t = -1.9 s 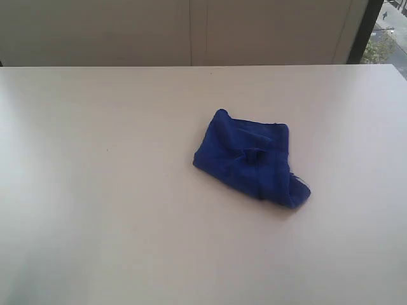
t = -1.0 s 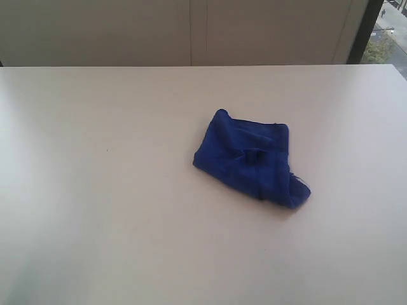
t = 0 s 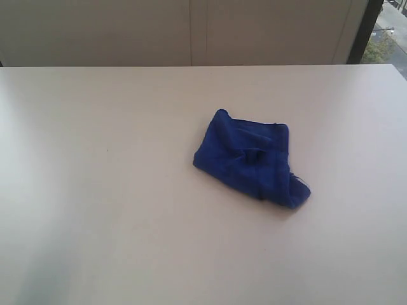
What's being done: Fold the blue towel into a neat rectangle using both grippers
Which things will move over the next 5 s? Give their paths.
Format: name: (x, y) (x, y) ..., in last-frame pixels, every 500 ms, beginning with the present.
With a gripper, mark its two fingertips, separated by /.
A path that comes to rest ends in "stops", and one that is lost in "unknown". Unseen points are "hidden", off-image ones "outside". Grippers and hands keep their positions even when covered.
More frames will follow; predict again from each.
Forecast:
robot's left gripper: outside outside outside outside outside outside outside (38, 138)/(41, 138) (178, 148)/(180, 148) (242, 132)/(244, 133) (269, 140)/(272, 141)

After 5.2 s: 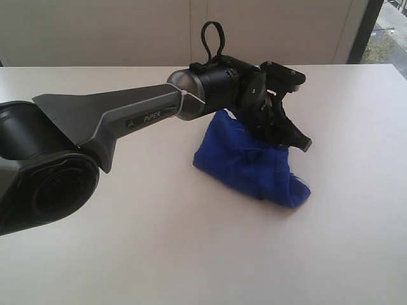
blue towel: (251, 160) (248, 161) (242, 161) (241, 160) (240, 160) (238, 160) (227, 160) (218, 163) stops
robot's left gripper: (271, 133)/(289, 140) (262, 133)/(279, 145) (245, 136)/(252, 142) (245, 122)/(247, 124) (213, 138)/(215, 140) (186, 132)/(189, 133) (159, 157)/(162, 158) (149, 165)/(153, 166) stops

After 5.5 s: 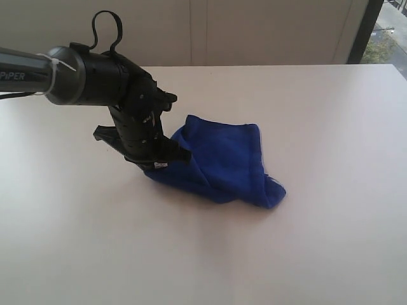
blue towel: (218, 163) (218, 163) (218, 163) (218, 162) (219, 161) (219, 158) (221, 157) (222, 155) (222, 152) (223, 153) (229, 156)
robot's left gripper: (149, 165)/(153, 166) (149, 165)/(153, 166) (149, 165)/(153, 166) (150, 165)/(153, 166) (150, 165)/(153, 166) (150, 165)/(153, 166) (150, 165)/(153, 165) (156, 159)/(159, 160) (149, 128)/(152, 129) (131, 130)/(134, 130) (108, 107)/(112, 108)
robot's right gripper: outside (280, 113)/(280, 113) (247, 117)/(253, 116) (239, 127)/(246, 126) (243, 125)/(244, 125) (246, 98)/(246, 98) (251, 94)/(251, 94) (251, 97)/(251, 97) (271, 87)/(271, 87) (299, 93)/(299, 93) (323, 82)/(323, 82)

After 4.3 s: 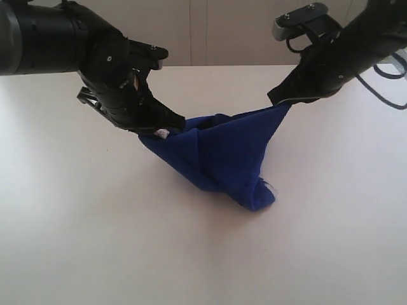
blue towel: (221, 151) (227, 155) (209, 161) (206, 185) (200, 251) (193, 249) (189, 240) (189, 212) (189, 191) (189, 177) (188, 175)
robot's left gripper: (144, 128)/(148, 129) (119, 132)/(123, 133) (67, 84)/(71, 85) outside outside outside (7, 121)/(12, 122) (20, 111)/(24, 111) (41, 105)/(45, 105) (34, 109)/(37, 108) (45, 120)/(48, 120)
robot's right gripper: (287, 98)/(288, 98) (312, 90)/(312, 90) (355, 61)/(355, 61) outside outside (386, 125)/(386, 125) (342, 126)/(342, 126) (340, 112)/(340, 112) (337, 102)/(337, 102) (333, 103)/(333, 103) (329, 109)/(329, 109)

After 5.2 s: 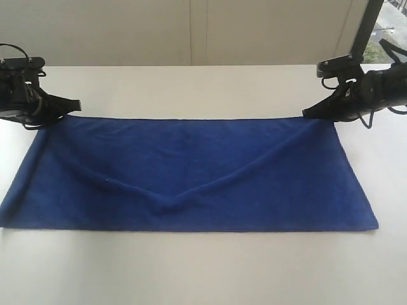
blue towel: (188, 175) (194, 170) stops
robot's left gripper: (48, 116)/(51, 115) (54, 118)/(57, 118) (43, 117)/(58, 113) (15, 82)/(37, 77) (44, 110)/(46, 110) (71, 144)/(73, 143) (52, 167)/(54, 166) (29, 172)/(32, 172) (10, 174)/(13, 174) (10, 161)/(12, 161) (31, 175)/(33, 175)
robot's right gripper: (330, 113)/(330, 113) (338, 109)/(338, 109) (329, 111)/(344, 108) (349, 98)/(365, 95) (362, 123)/(362, 123) (357, 161)/(357, 161) (354, 181)/(354, 181) (352, 186)/(353, 186) stops

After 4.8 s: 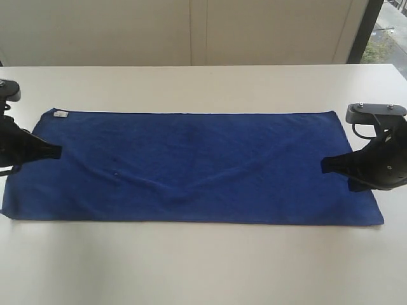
robot's left gripper: (35, 150)/(38, 150) (14, 197)/(16, 197) (4, 203)/(6, 203) (1, 203)/(4, 203) (1, 203)/(4, 203) outside/(2, 208) outside outside outside outside outside/(6, 215)
robot's right gripper: (353, 186)/(353, 186) (353, 186)/(353, 186) (353, 192)/(353, 192) (355, 210)/(355, 210) (362, 213)/(362, 213) (364, 198)/(365, 198) stops

